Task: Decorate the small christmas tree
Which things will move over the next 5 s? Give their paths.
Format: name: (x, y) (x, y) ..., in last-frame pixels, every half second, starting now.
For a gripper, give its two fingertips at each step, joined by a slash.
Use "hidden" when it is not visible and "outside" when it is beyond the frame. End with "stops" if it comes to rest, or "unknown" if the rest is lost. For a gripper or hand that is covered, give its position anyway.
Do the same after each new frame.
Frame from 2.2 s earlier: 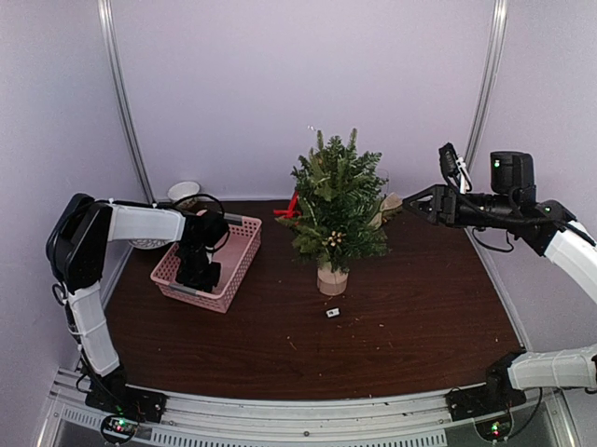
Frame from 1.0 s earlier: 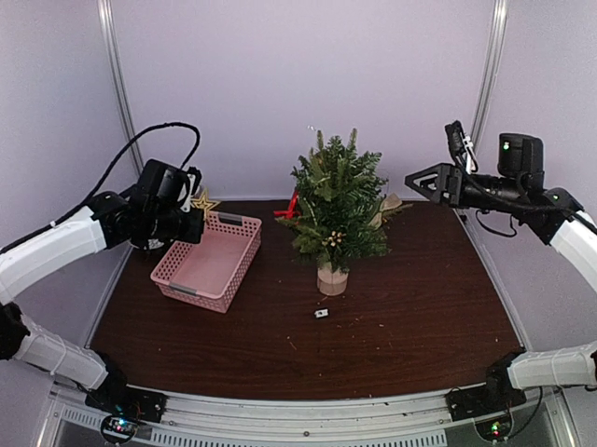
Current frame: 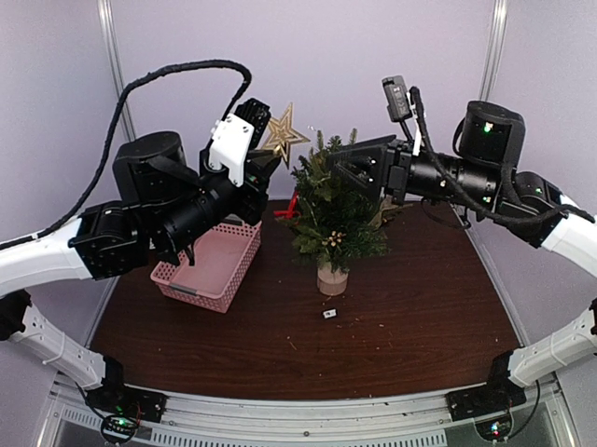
gold star tree topper: (283, 136) (298, 134) (303, 125) (326, 111) (383, 90) (370, 102) (359, 116) (358, 121) (357, 125) (356, 129) (356, 130)
robot's left gripper: (273, 155)/(278, 158) (289, 155)/(293, 157) (293, 152)/(297, 154) (263, 138)/(311, 163) (215, 151)/(256, 162) (225, 167)/(265, 180) (226, 169)/(266, 182) stops
robot's right gripper: (328, 158)/(342, 150) (304, 151)/(317, 145) (307, 138)/(308, 138) (335, 114)/(336, 114) (391, 97)/(392, 97) (375, 111)/(376, 111) (366, 122)/(367, 122) (367, 123)/(368, 123) (365, 133)/(366, 133) (364, 136)/(365, 136) (363, 139)/(364, 139)

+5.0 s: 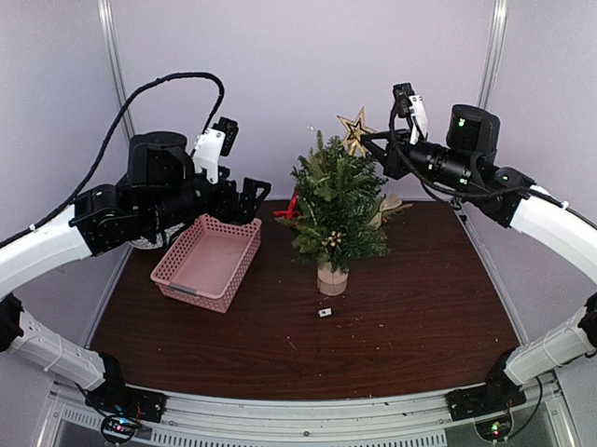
red ribbon bow: (289, 209) (291, 211) (291, 211) (291, 211) (290, 210) (286, 201) (281, 193) (278, 186) (275, 179) (293, 212) (311, 248)
robot's left gripper: (228, 173)/(268, 187) (221, 174)/(257, 184) (239, 191)/(255, 195) (274, 206)/(282, 210) (289, 203)/(293, 206) (290, 206)/(290, 206) (277, 185)/(277, 185) (265, 167)/(265, 167) (271, 174)/(271, 174) (281, 187)/(281, 187) (309, 231)/(309, 231)
robot's right gripper: (363, 139)/(364, 139) (363, 142)/(378, 138) (375, 149)/(400, 140) (391, 166)/(416, 155) (393, 170)/(419, 158) (393, 170)/(419, 158) (393, 170)/(420, 159) (393, 170)/(420, 159) (393, 172)/(414, 160) (364, 193)/(371, 178) (350, 234)/(351, 213)

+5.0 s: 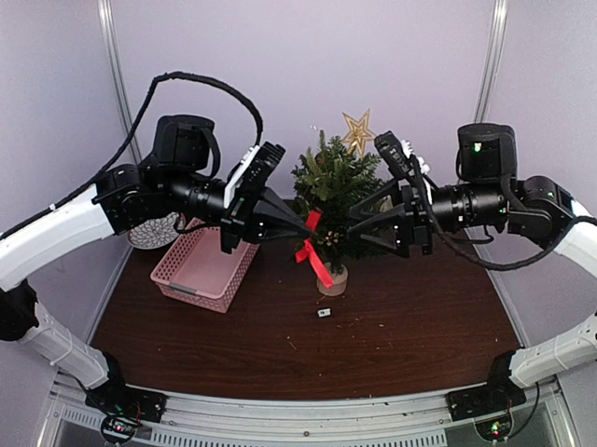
red ribbon bow: (312, 250) (319, 269) (321, 272) (332, 247) (334, 209) (325, 188) (325, 196) (330, 253) (331, 291) (333, 292) (337, 285)
robot's left gripper: (309, 233)/(309, 233) (320, 255)/(320, 255) (320, 259)/(320, 259) (300, 234)/(304, 259) (295, 203)/(300, 215) (315, 213)/(325, 235) (317, 210)/(317, 210) (314, 242)/(314, 242) (314, 291)/(314, 291) stops
robot's right gripper: (350, 235)/(352, 213) (335, 253)/(338, 229) (328, 254)/(328, 252) (347, 223)/(348, 223) (347, 189)/(347, 188) (340, 171)/(340, 170) (339, 187)/(341, 184) (367, 251)/(375, 208) (347, 289)/(347, 258) (332, 284)/(333, 266) (328, 276)/(328, 276)

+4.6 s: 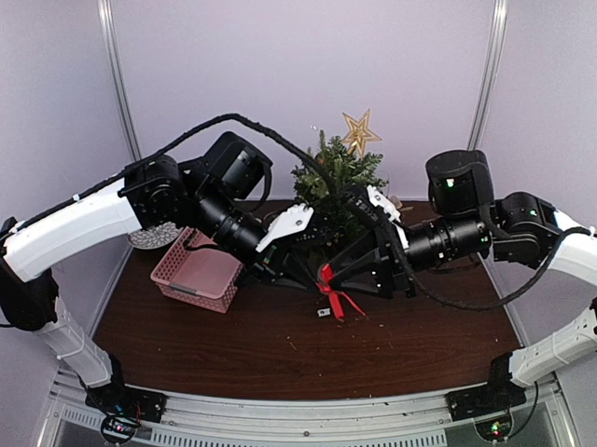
red ribbon bow: (333, 291) (339, 274) (333, 235) (315, 209) (312, 199) (310, 192) (304, 190) (288, 195) (286, 210) (293, 214) (293, 214)
robot's left gripper: (316, 291)/(316, 291) (318, 279)/(314, 295) (274, 221)/(279, 243) (307, 215)/(312, 232) (296, 195)/(305, 214) (308, 195)/(315, 203) (306, 190)/(306, 190) (272, 190)/(272, 190) (283, 214)/(283, 214) (288, 213)/(288, 213) (288, 210)/(288, 210)
robot's right gripper: (330, 285)/(331, 267) (330, 274)/(330, 273) (344, 205)/(345, 204) (321, 194)/(321, 194) (319, 188)/(320, 188) (317, 182)/(318, 181) (316, 183)/(317, 183) (320, 198)/(339, 182) (362, 186)/(382, 172) (363, 194)/(383, 179) (364, 194)/(384, 179)

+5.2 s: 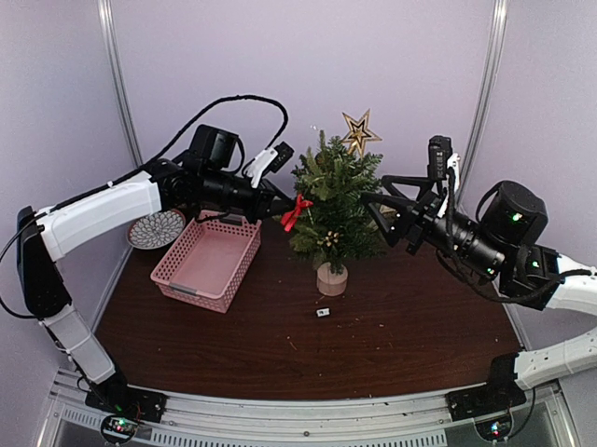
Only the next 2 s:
robot's left gripper: (293, 207)/(293, 207) (297, 215)/(297, 215) (289, 206)/(295, 212) (257, 203)/(276, 222) (192, 197)/(218, 196)
robot's right gripper: (364, 195)/(384, 180) (363, 195)/(384, 180) (363, 196)/(384, 181) (362, 201)/(389, 181) (417, 188)/(449, 177)

